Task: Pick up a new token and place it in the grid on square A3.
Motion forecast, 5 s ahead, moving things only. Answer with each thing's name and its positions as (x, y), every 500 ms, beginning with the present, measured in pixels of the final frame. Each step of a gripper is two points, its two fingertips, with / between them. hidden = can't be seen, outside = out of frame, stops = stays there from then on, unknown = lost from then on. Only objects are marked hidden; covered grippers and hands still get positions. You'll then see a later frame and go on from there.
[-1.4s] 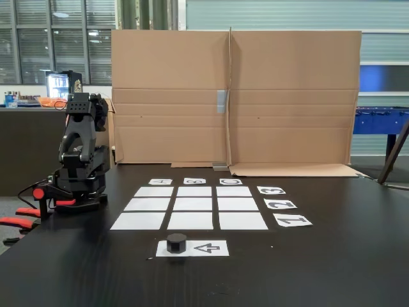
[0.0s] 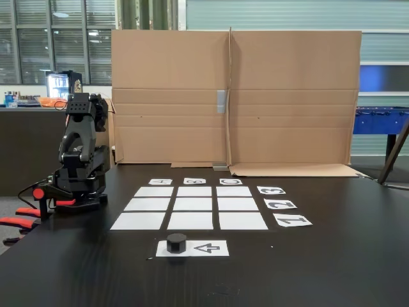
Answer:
black robot gripper: (100, 130)/(102, 113) (114, 126)/(118, 107) (128, 121)/(134, 100) (147, 126)/(157, 104) (171, 135)/(184, 116) (194, 145)/(212, 127) (178, 178)/(193, 167) (169, 209)/(184, 206) (171, 230)/(186, 230) (171, 236)/(186, 236) (172, 240)/(186, 241)

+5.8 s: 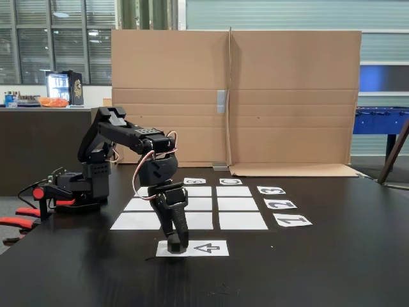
black octagonal token: (176, 243) (177, 244) (176, 242) (174, 240) (190, 200) (204, 168) (186, 165) (169, 163) (162, 168) (159, 176) (154, 183)
black robot gripper: (174, 247)/(185, 248) (174, 247)/(185, 248) (174, 247)/(184, 248) (173, 246)/(181, 248) (185, 207)/(199, 205) (196, 173)/(212, 172) (179, 170)/(194, 169) (163, 168)/(176, 165) (156, 173)/(169, 168) (154, 182)/(165, 177) (149, 188)/(159, 184)

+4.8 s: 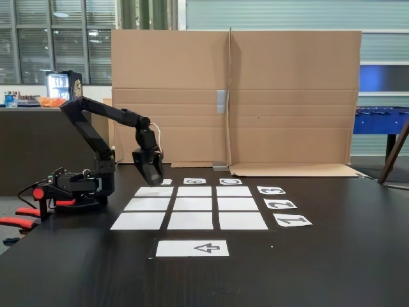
black octagonal token: (156, 181) (151, 185) (150, 188) stops
black robot gripper: (151, 187)/(161, 183) (146, 191)/(157, 186) (145, 194)/(155, 189) (147, 193)/(156, 188) (147, 193)/(157, 188) (147, 193)/(160, 185) (152, 176)/(170, 160) (169, 141)/(188, 117) (160, 112)/(171, 80) (137, 105)/(138, 69) (130, 101)/(126, 65)

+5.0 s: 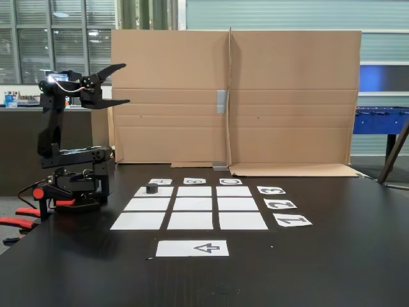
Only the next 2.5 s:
black robot gripper: (130, 101)/(126, 65) (132, 107)/(130, 72) (141, 123)/(142, 79) (135, 129)/(138, 85) (129, 134)/(133, 91) (123, 139)/(129, 97)

